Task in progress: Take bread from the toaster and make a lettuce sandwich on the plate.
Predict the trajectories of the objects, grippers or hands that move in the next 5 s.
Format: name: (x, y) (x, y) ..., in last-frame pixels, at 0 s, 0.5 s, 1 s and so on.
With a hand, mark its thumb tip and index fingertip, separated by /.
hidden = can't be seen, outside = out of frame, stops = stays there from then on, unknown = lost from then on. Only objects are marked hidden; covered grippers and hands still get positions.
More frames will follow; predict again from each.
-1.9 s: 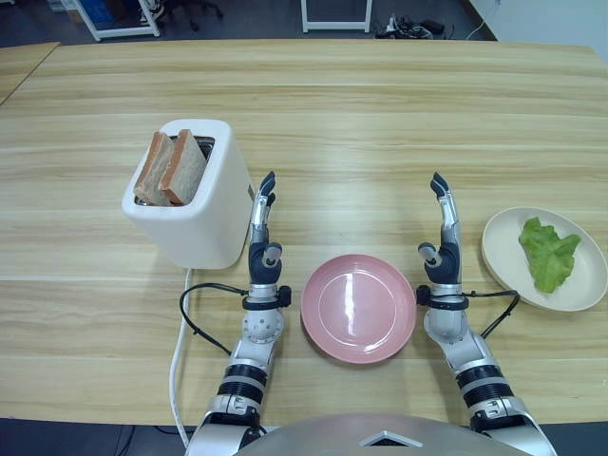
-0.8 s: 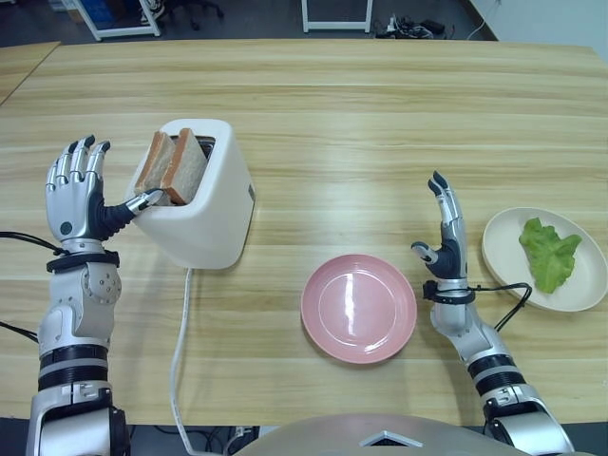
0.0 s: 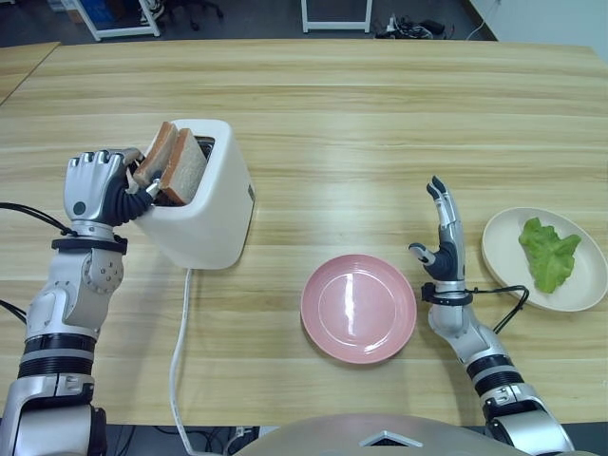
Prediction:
bread slice: (158, 160) (152, 148) (331, 292) (361, 317) (361, 321) (362, 322) (362, 322) (354, 321) (360, 321) stops
green lettuce leaf: (548, 254) (548, 254) (548, 254) (548, 254) (546, 246) (543, 246) (435, 254) (371, 294) (375, 307) stops
pink plate: (358, 309) (359, 309) (361, 311) (360, 318) (364, 324) (365, 325) (365, 325) (356, 323) (363, 321) stops
cream plate: (544, 258) (544, 258) (544, 258) (544, 258) (542, 252) (554, 251) stops
left robot hand: (159, 174)/(143, 158) (138, 132)/(117, 124) (322, 267)/(313, 251) (348, 293)/(343, 279) (343, 315)/(346, 257) (331, 314)/(336, 241) (315, 294)/(310, 215) (305, 278)/(293, 198) (242, 225)/(193, 145) (203, 202)/(154, 147) (187, 181)/(165, 158)
right robot hand: (410, 246)/(427, 185) (430, 242)/(455, 184) (513, 224)/(558, 166) (544, 253)/(595, 213) (518, 267)/(559, 238) (536, 260)/(551, 243) (447, 260)/(445, 241) (389, 304)/(378, 283) (388, 347)/(362, 294) (402, 336)/(378, 269) (410, 333)/(390, 264)

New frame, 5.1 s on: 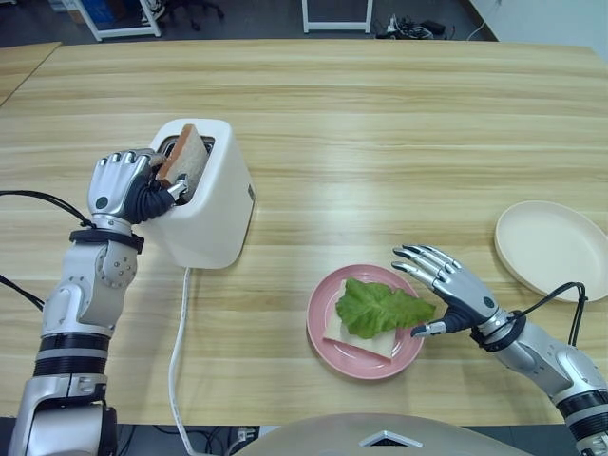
bread slice: (362, 321) (362, 321) (362, 321) (362, 321) (360, 312) (357, 294) (356, 284) (355, 275) (355, 275) (356, 277) (356, 284)
bread slice: (183, 163) (168, 102) (264, 166) (361, 300) (369, 312) (370, 301) (369, 292) (368, 282) (362, 271) (360, 267) (361, 273)
green lettuce leaf: (380, 308) (380, 308) (380, 308) (380, 307) (377, 299) (373, 280) (372, 271) (371, 261) (370, 261) (369, 263) (368, 266)
pink plate: (366, 321) (366, 321) (366, 321) (365, 320) (361, 312) (356, 297) (357, 288) (358, 280) (358, 280) (357, 282) (356, 287)
left robot hand: (184, 177)/(168, 160) (156, 122)/(136, 109) (239, 177)/(223, 159) (339, 280)/(336, 263) (351, 288)/(349, 273) (352, 281)/(350, 266) (350, 273)/(350, 258) (349, 265)/(350, 249) (345, 248)/(345, 235) (344, 241)/(343, 230) (347, 248)/(344, 236)
right robot hand: (411, 333)/(391, 264) (411, 307)/(407, 239) (424, 294)/(425, 217) (433, 301)/(425, 218) (415, 337)/(388, 261) (410, 387)/(354, 316) (408, 388)/(350, 316) (407, 389)/(347, 315) (427, 385)/(362, 302) (426, 374)/(366, 290) (399, 357)/(355, 284)

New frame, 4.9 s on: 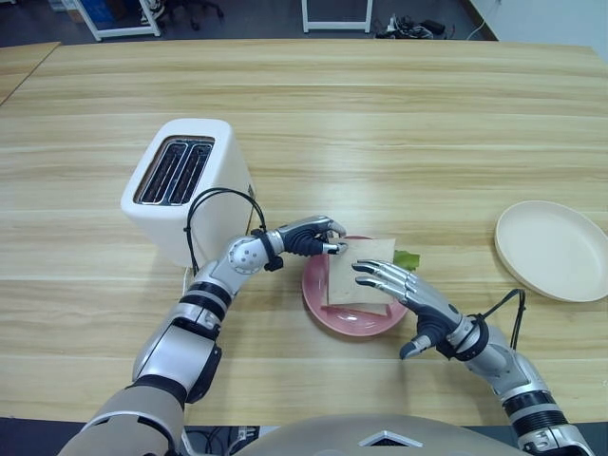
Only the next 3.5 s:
bread slice: (356, 283) (356, 289) (348, 275) (347, 272) (355, 237) (352, 203) stops
bread slice: (361, 272) (361, 278) (350, 265) (349, 262) (358, 226) (354, 195) stops
green lettuce leaf: (369, 265) (367, 270) (359, 256) (358, 254) (367, 221) (362, 190) stops
pink plate: (356, 286) (356, 292) (348, 277) (347, 275) (357, 238) (353, 205) stops
left robot hand: (347, 246)/(344, 235) (348, 254)/(346, 242) (338, 254)/(340, 205) (315, 341)/(320, 327) (334, 299)/(337, 294) (338, 253)/(340, 247) (285, 258)/(289, 194) (290, 263)/(290, 196)
right robot hand: (401, 356)/(355, 280) (393, 361)/(355, 299) (360, 315)/(348, 280) (396, 343)/(391, 333) (370, 298)/(368, 293) (360, 249)/(360, 242) (441, 259)/(425, 198) (451, 267)/(436, 197)

